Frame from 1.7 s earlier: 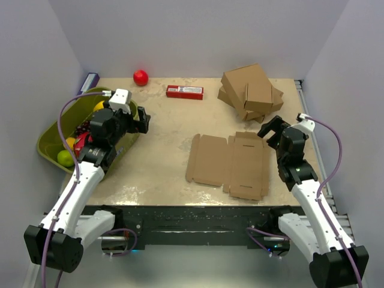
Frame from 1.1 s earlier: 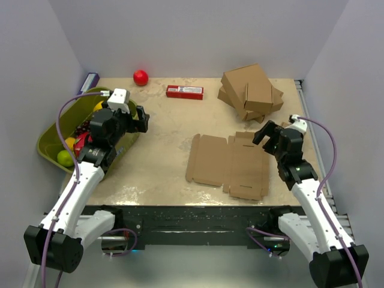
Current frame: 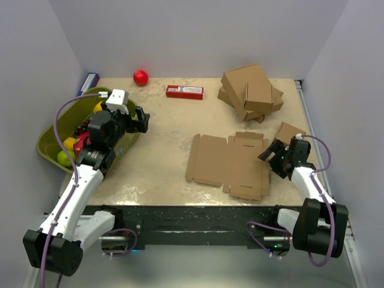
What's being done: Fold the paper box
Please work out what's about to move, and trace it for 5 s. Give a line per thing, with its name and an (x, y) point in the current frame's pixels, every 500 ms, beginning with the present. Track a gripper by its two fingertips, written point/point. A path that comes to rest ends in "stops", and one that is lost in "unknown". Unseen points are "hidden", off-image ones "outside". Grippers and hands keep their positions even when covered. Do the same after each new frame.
brown foldable cardboard box: (229, 164) (224, 163) (218, 162) (207, 159) (188, 158) (183, 166) (182, 167) (183, 169) (184, 169) (186, 149) (189, 142)
robot's left gripper: (126, 111)/(148, 114) (129, 110)/(150, 114) (133, 112)/(154, 117) (145, 113)/(163, 122) (165, 122)/(176, 136) (156, 118)/(170, 132) (162, 123)/(174, 137) (164, 124)/(174, 137) (175, 136)/(175, 136) (169, 123)/(169, 123) (169, 121)/(169, 121)
robot's right gripper: (259, 156)/(272, 168) (253, 156)/(264, 166) (249, 159)/(253, 162) (242, 154)/(243, 154) (215, 138)/(215, 138) (205, 145)/(205, 145) (203, 146)/(203, 146) (204, 151)/(204, 151) (205, 148)/(205, 148) (206, 127)/(221, 117) (182, 112)/(196, 113)

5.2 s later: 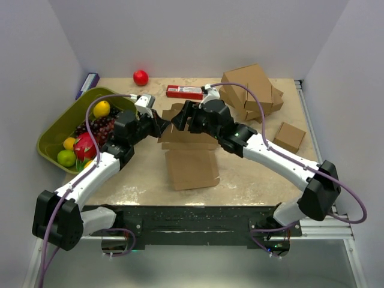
brown foldable cardboard box: (190, 143) (189, 145) (189, 145) (191, 146) (192, 147) (193, 148) (194, 150) stops
robot's left gripper: (169, 121)/(169, 121) (168, 121)/(168, 121) (168, 122)/(168, 122) (170, 123)/(170, 123) (174, 126)/(174, 126) stops
robot's right gripper: (173, 119)/(188, 120) (170, 107)/(183, 109) (168, 107)/(177, 107) (177, 110)/(180, 110) (184, 111)/(188, 110) (194, 111)/(209, 109) (168, 148)/(183, 142) (161, 162)/(174, 158) (162, 153)/(171, 151) (169, 149)/(174, 148) (176, 149)/(181, 148)

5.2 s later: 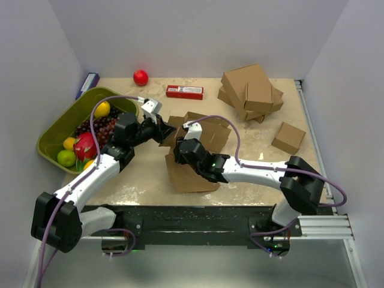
brown foldable cardboard box: (196, 150) (195, 150) (194, 153) (193, 157) (193, 160) (193, 162) (194, 162) (198, 162) (211, 161) (216, 158) (215, 154)
robot's left gripper: (175, 127)/(175, 127) (175, 127)/(175, 127) (181, 131)/(181, 131) (180, 133)/(180, 133) (179, 132)/(179, 132) (179, 132)/(179, 132) (179, 133)/(179, 133) (180, 134)/(180, 134) (176, 130)/(183, 142) (170, 127)/(182, 139) (165, 124)/(179, 133)
robot's right gripper: (174, 150)/(180, 149) (180, 148)/(195, 146) (208, 127)/(226, 128) (213, 130)/(226, 135) (217, 130)/(225, 141) (216, 124)/(218, 141) (214, 125)/(214, 141) (211, 130)/(211, 137) (211, 134)/(211, 134) stops

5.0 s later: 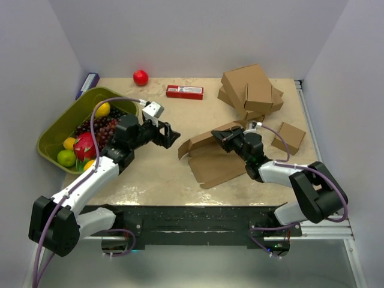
brown foldable cardboard box: (215, 154) (215, 154) (215, 154) (215, 154) (215, 154) (215, 154) (217, 154) (218, 154) (221, 156) (224, 158) (226, 158)
robot's left gripper: (165, 124)/(179, 133) (155, 139)/(171, 142) (163, 154)/(175, 156) (176, 158)/(184, 161) (172, 156)/(180, 161) (164, 151)/(173, 153) (178, 150)/(183, 152) (183, 151)/(188, 154) (186, 151)/(193, 155) (190, 150)/(198, 156) (193, 149)/(202, 156)

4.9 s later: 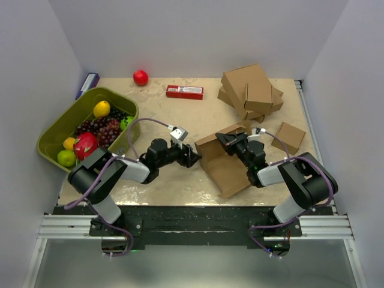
robot's left gripper: (193, 149)/(201, 156) (196, 149)/(205, 157) (197, 149)/(206, 156) (201, 148)/(209, 154) (203, 148)/(209, 151) (201, 145)/(207, 149) (195, 143)/(201, 148) (188, 144)/(203, 155) (184, 152)/(197, 162) (188, 153)/(196, 158) (189, 151)/(195, 153)

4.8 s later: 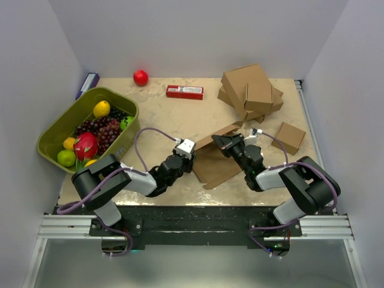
brown foldable cardboard box: (218, 155) (219, 155) (219, 155) (219, 154) (219, 154) (218, 154) (217, 155) (210, 155) (205, 157) (202, 159) (200, 161)
robot's left gripper: (188, 151)/(195, 155) (190, 149)/(196, 151) (191, 147)/(196, 148) (192, 145)/(195, 146) (192, 144)/(195, 144) (191, 142)/(197, 143) (191, 141)/(194, 141) (188, 138)/(190, 138) (181, 140)/(182, 140) stops
robot's right gripper: (212, 137)/(212, 137) (214, 136)/(214, 136) (214, 134)/(214, 134) (215, 134)/(215, 134) (215, 134)/(215, 134) (214, 134)/(215, 134) (214, 135)/(214, 135) (211, 138)/(217, 144) (221, 138)/(237, 140) (230, 148)/(249, 150) (229, 148)/(241, 148)

